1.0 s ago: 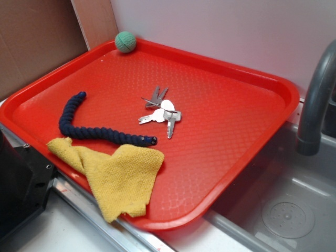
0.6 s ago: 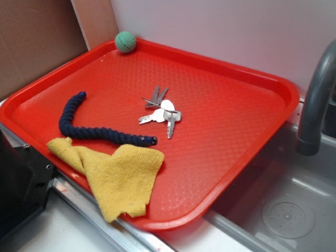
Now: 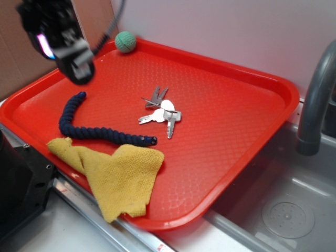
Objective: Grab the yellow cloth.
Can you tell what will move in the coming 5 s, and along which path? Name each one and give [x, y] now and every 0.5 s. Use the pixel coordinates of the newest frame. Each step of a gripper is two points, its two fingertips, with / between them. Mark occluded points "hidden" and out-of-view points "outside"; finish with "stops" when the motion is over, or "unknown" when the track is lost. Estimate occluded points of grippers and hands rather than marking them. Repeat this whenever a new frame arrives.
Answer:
yellow cloth: [114, 174] [114, 175] [113, 176] [114, 176] [115, 174] [114, 171] [113, 171] [114, 172] [116, 174] [109, 152] [96, 116]
dark blue rope: [94, 130] [94, 130] [94, 131] [94, 131] [95, 130] [93, 129] [93, 129] [93, 130] [93, 131] [98, 129] [103, 126]
robot's right gripper: [58, 57]/[80, 74] [122, 120]/[138, 148] [129, 140]/[139, 170] [110, 133]/[115, 161] [129, 151]/[129, 179] [112, 151]/[112, 168] [98, 144]/[98, 153] [109, 154]/[108, 175] [115, 156]/[111, 191] [124, 159]/[123, 192] [117, 165]/[117, 182]

